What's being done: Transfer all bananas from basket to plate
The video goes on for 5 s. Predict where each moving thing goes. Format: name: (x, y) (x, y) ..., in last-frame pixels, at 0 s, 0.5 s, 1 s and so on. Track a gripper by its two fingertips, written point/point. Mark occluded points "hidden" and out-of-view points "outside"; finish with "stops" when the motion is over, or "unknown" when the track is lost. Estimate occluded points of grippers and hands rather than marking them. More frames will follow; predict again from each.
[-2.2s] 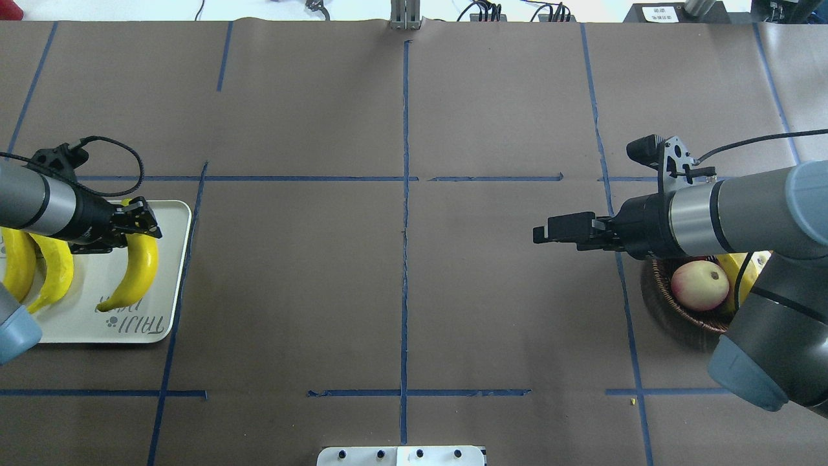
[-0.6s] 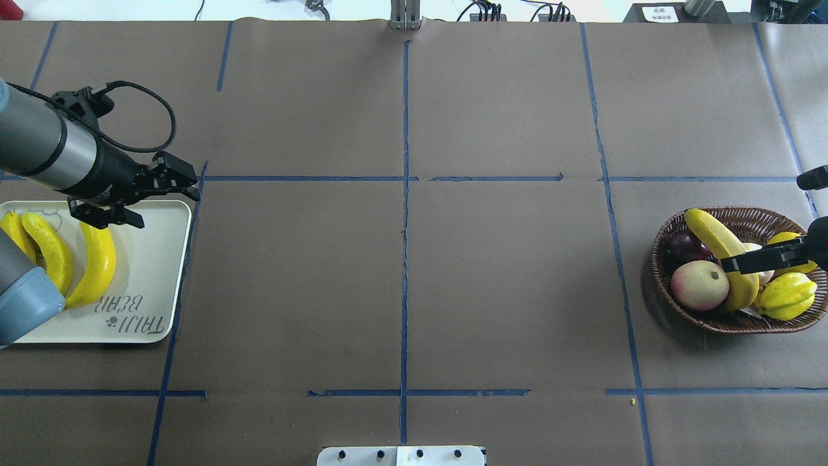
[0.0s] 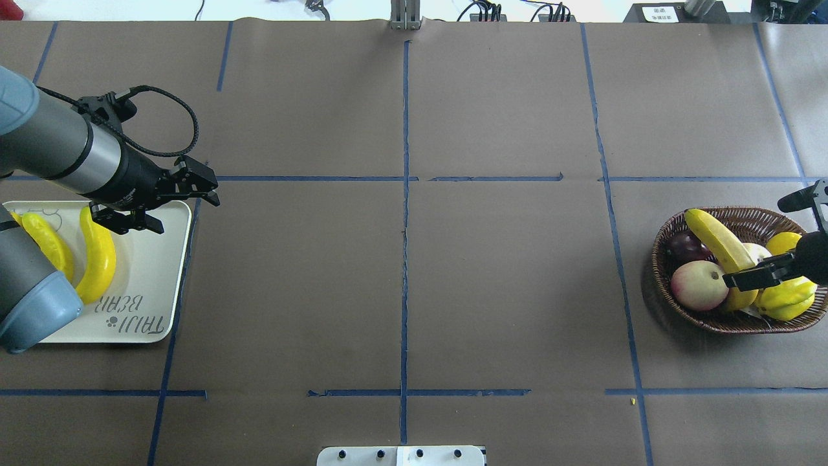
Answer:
darker yellow banana: (730, 255) (730, 255) (749, 242) (750, 223) (680, 211) (542, 229) (423, 244) (417, 247) (417, 247) (407, 245) (304, 223)
robot's left gripper: (164, 226)/(214, 201) (164, 226)/(214, 202) (164, 226)/(215, 201) (184, 222)/(235, 196) (259, 219)/(308, 189) (316, 201)/(360, 163) (369, 191)/(413, 151) (391, 211)/(436, 174) (406, 219)/(436, 195) (410, 204)/(426, 192) (327, 191)/(342, 180)
robot's right gripper: (725, 281)/(762, 265) (731, 276)/(756, 265) (754, 257)/(770, 251) (762, 244)/(774, 240) (627, 174)/(641, 179) (472, 220)/(490, 225) (420, 259)/(439, 262) (414, 260)/(433, 263) (413, 259)/(433, 262) (406, 256)/(447, 262) (440, 232)/(489, 242)

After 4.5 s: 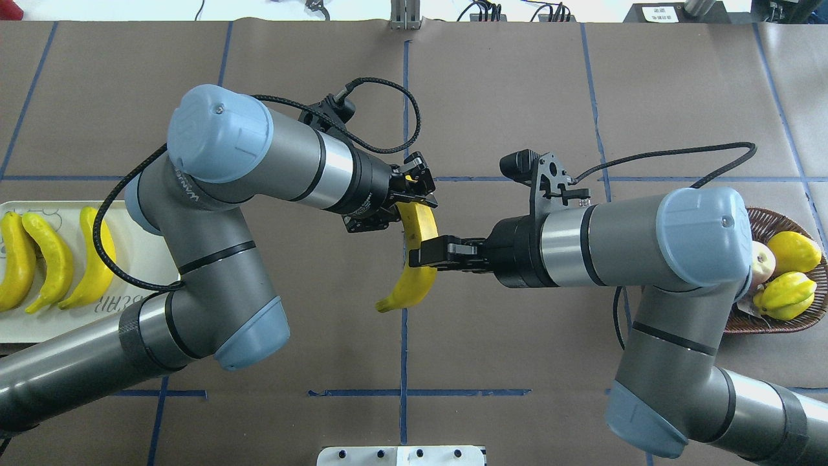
darker yellow banana: (417, 247) (314, 225) (216, 228) (140, 250) stops
robot's left gripper: (411, 206)/(427, 194) (340, 191)/(355, 180) (204, 203)/(219, 194) (139, 225)/(155, 217) (117, 229)/(150, 215) (83, 211)/(134, 198) outside/(34, 167) outside outside stops
robot's right gripper: (407, 256)/(446, 262) (435, 235)/(483, 245) (507, 213)/(561, 216) (559, 200)/(612, 196) (583, 186)/(637, 182) (686, 144)/(739, 133) outside outside outside outside outside

